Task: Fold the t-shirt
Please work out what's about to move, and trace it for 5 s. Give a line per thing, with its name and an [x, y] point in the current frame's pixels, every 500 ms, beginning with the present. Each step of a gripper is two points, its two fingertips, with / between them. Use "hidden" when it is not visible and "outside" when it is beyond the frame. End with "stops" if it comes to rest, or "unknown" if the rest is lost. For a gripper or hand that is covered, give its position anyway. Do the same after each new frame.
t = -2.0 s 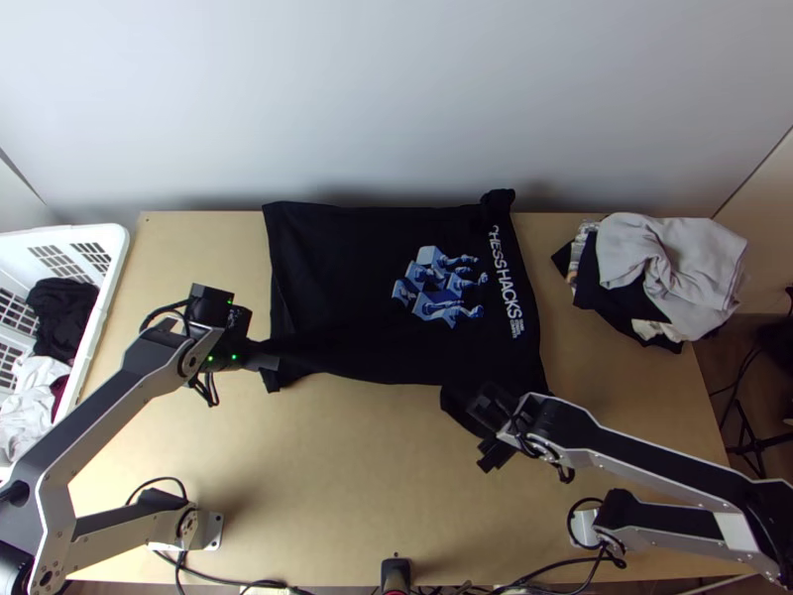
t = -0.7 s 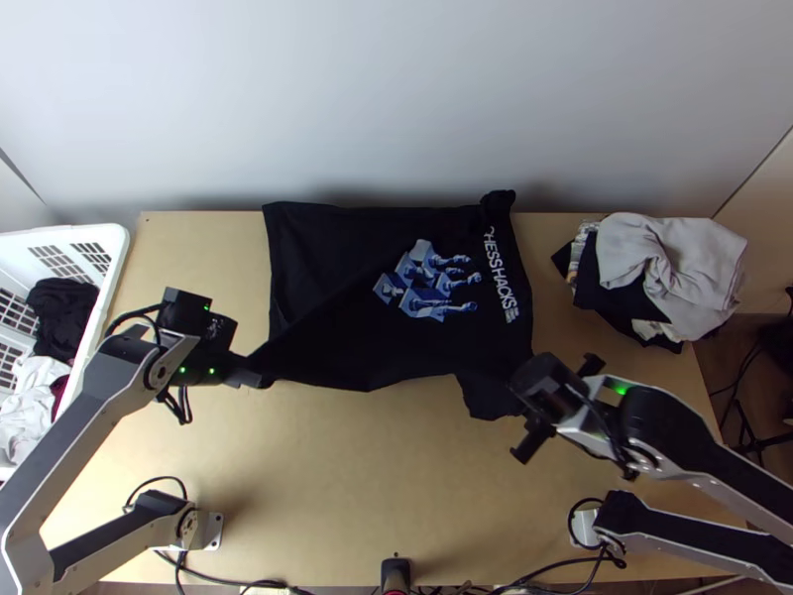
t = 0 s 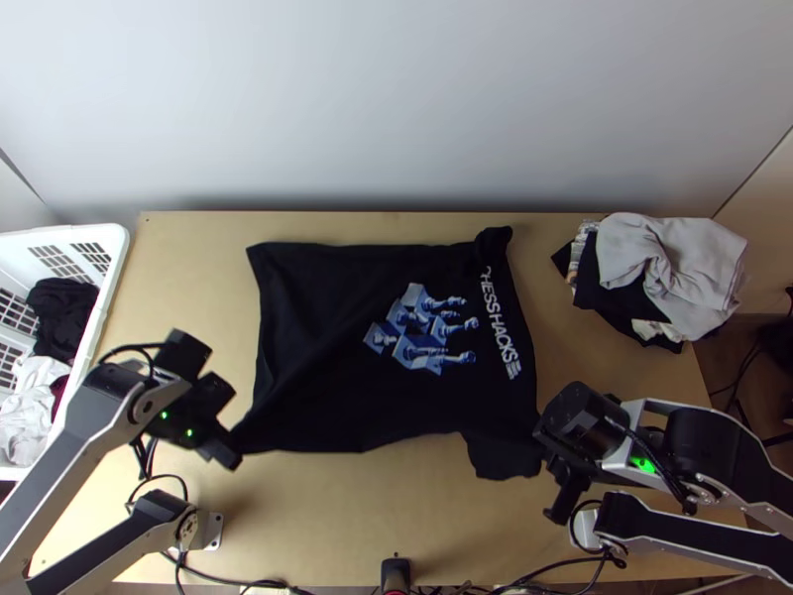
black printed t-shirt: [395, 350] [394, 369] stops
robot's left gripper: [229, 450]/[229, 450] [231, 489]/[231, 489] [223, 478]/[248, 508] [227, 355]/[264, 372] [229, 289]/[268, 297] [225, 276]/[264, 279] [228, 278]/[265, 280] [233, 274]/[259, 274] [243, 272]/[246, 272] [242, 265]/[242, 265] [242, 263]/[242, 263]
robot's right gripper: [543, 458]/[543, 457] [549, 488]/[549, 487] [539, 512]/[555, 471] [528, 441]/[562, 398] [479, 306]/[526, 284] [448, 250]/[496, 232] [458, 249]/[501, 231] [459, 240]/[503, 221] [462, 241]/[505, 222] [470, 251]/[507, 233] [467, 267]/[495, 255]

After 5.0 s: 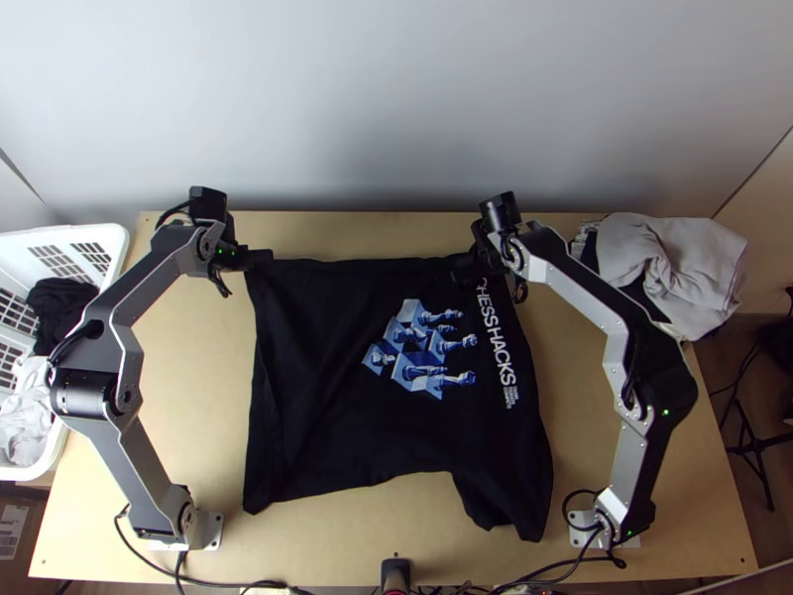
black printed t-shirt: [394, 376] [394, 376] [394, 376] [392, 370] [385, 353] [380, 346] [380, 351] [381, 361] [383, 368] stops
robot's left gripper: [242, 263]/[242, 263] [242, 264]/[242, 264] [241, 260]/[241, 260] [235, 242]/[235, 242] [224, 207]/[224, 207] [218, 186]/[218, 186] [222, 220]/[222, 220] [217, 259]/[217, 259] [217, 300]/[217, 300] [223, 336]/[223, 336] [223, 352]/[223, 352]
robot's right gripper: [467, 267]/[495, 255] [468, 267]/[479, 264] [472, 250]/[472, 250] [476, 217]/[476, 217] [496, 176]/[496, 176] [507, 168]/[507, 168] [510, 209]/[510, 209] [519, 263]/[519, 263] [523, 310]/[523, 310] [522, 339]/[522, 339] [522, 356]/[522, 356]

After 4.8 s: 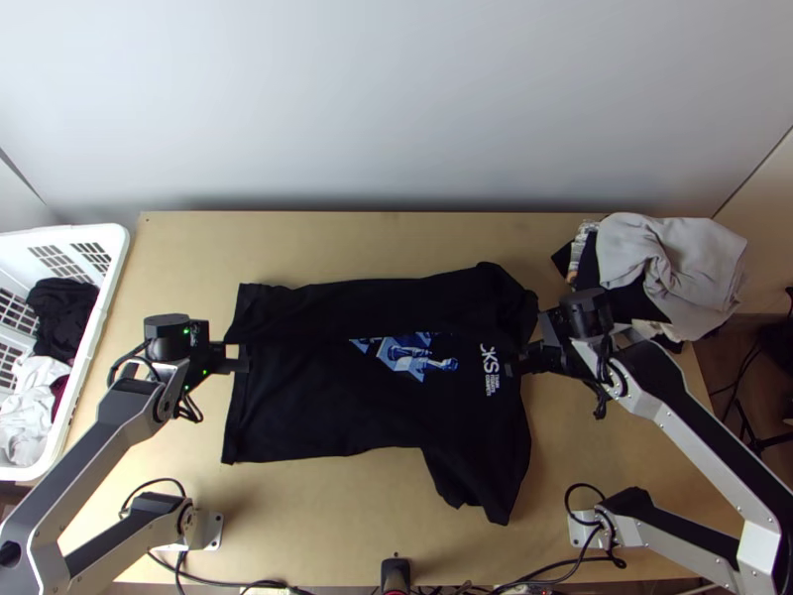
black printed t-shirt: [385, 373] [387, 374] [388, 375] [389, 376] [389, 376] [389, 376] [389, 375] [390, 374] [390, 373] [391, 363] [391, 351]
robot's left gripper: [223, 345]/[223, 345] [228, 360]/[228, 360] [231, 373]/[231, 373] [223, 384]/[242, 389] [211, 411]/[245, 423] [232, 431]/[240, 435] [235, 419]/[235, 419] [237, 407]/[237, 407] [238, 404]/[238, 404] [236, 401]/[236, 401] [235, 383]/[235, 383]
robot's right gripper: [522, 349]/[522, 349] [522, 365]/[522, 365] [525, 378]/[525, 378] [508, 390]/[545, 375] [509, 377]/[551, 361] [509, 380]/[551, 363] [495, 453]/[527, 420] [498, 521]/[518, 477] [483, 505]/[499, 472] [489, 461]/[489, 461] [495, 402]/[495, 402]

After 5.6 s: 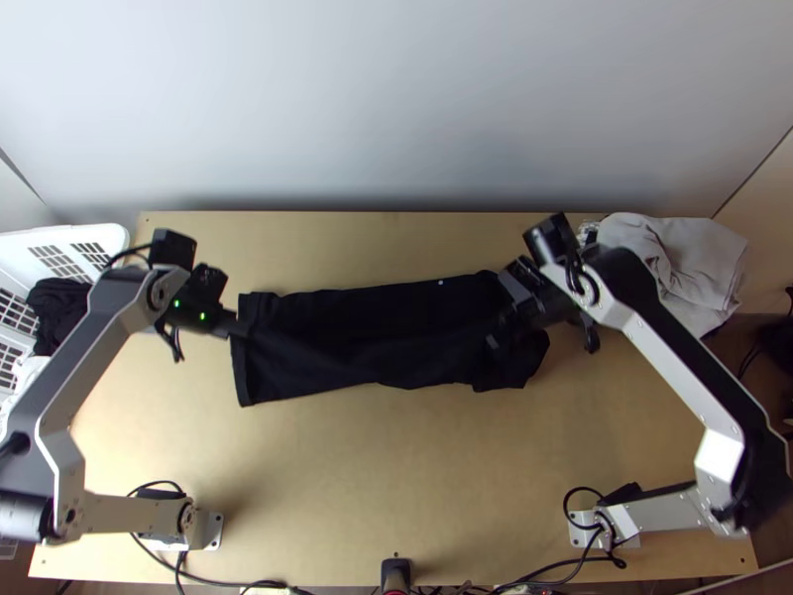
black printed t-shirt: [392, 336] [394, 324] [394, 315] stops
robot's left gripper: [236, 328]/[236, 328] [240, 283]/[240, 283] [243, 264]/[243, 264] [250, 265]/[256, 267] [239, 260]/[259, 263] [230, 303]/[251, 307] [230, 314]/[251, 318] [233, 319]/[265, 319] [243, 325]/[272, 321] [265, 331]/[270, 330] [272, 314]/[273, 314]
robot's right gripper: [499, 325]/[499, 325] [494, 282]/[494, 282] [489, 261]/[489, 261] [475, 272]/[494, 263] [457, 263]/[493, 247] [436, 282]/[473, 260] [429, 320]/[463, 293] [429, 327]/[463, 300] [432, 327]/[465, 300] [431, 324]/[465, 298] [424, 329]/[457, 303]

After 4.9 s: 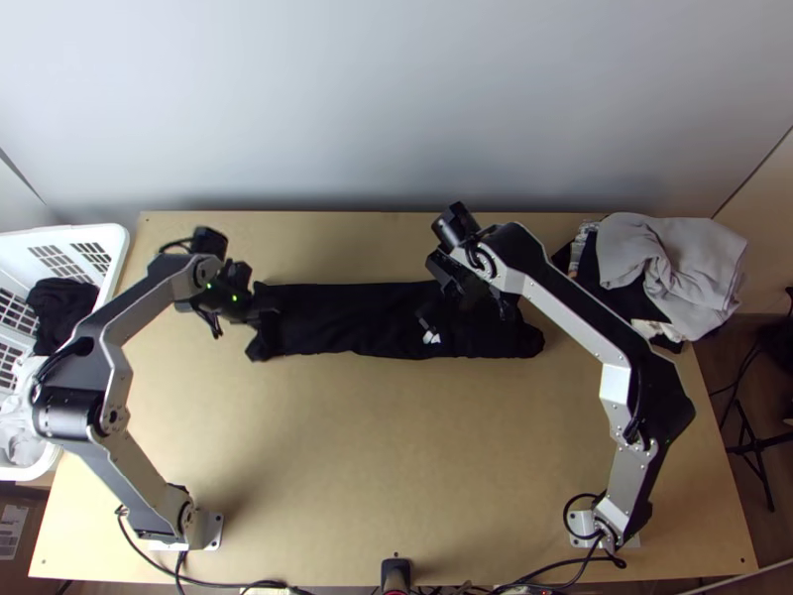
black printed t-shirt: [399, 316] [404, 305] [421, 300] [442, 301] [458, 307] [466, 309] stops
robot's left gripper: [271, 324]/[272, 324] [287, 274]/[288, 274] [331, 260]/[332, 260] [398, 265]/[399, 265] [463, 288]/[464, 288] [492, 301]/[493, 301] [470, 293]/[499, 307] [387, 306]/[416, 319] [380, 335]/[408, 348] [387, 312]/[416, 327] [417, 292]/[445, 308]
robot's right gripper: [425, 327]/[458, 301] [421, 338]/[453, 314] [431, 338]/[463, 317] [485, 291]/[526, 274] [532, 303]/[578, 292] [544, 327]/[591, 317] [534, 338]/[579, 327] [453, 300]/[492, 282] [468, 332]/[503, 317] [485, 327]/[522, 315] [481, 313]/[518, 302]

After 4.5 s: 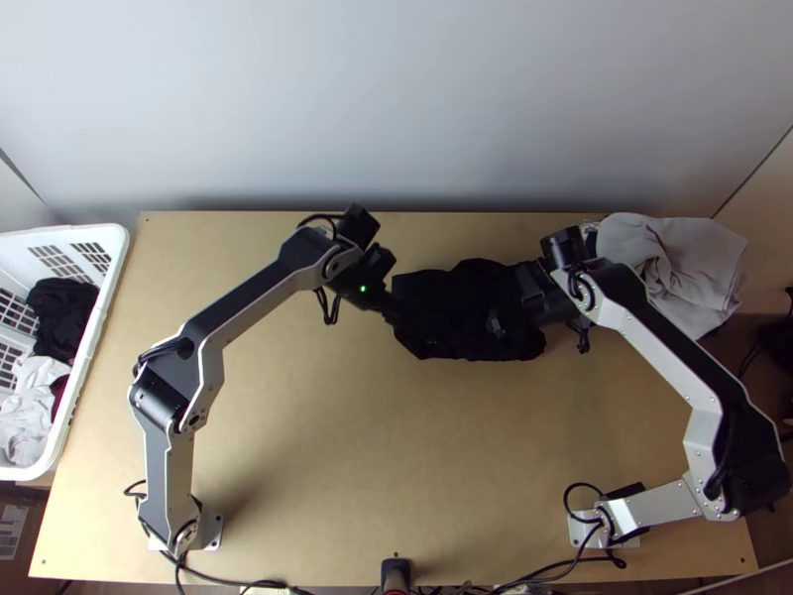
black printed t-shirt: [466, 310] [466, 310] [464, 314] [462, 319] [462, 319] [462, 319] [462, 319] [462, 318] [464, 312] [499, 283] [606, 219]
robot's left gripper: [387, 312]/[416, 327] [417, 292]/[445, 308] [412, 321]/[439, 336] [407, 326]/[434, 346] [367, 266]/[399, 285] [316, 261]/[352, 277] [295, 268]/[331, 282] [289, 272]/[325, 285] [286, 273]/[322, 286] [283, 270]/[320, 282] [269, 270]/[307, 281]
robot's right gripper: [485, 327]/[522, 315] [481, 313]/[518, 302] [490, 331]/[525, 323] [493, 324]/[528, 315] [483, 334]/[515, 307] [462, 377]/[479, 334] [464, 375]/[478, 333] [460, 369]/[473, 331] [462, 340]/[464, 337] [488, 285]/[491, 283] [588, 216]/[592, 214]

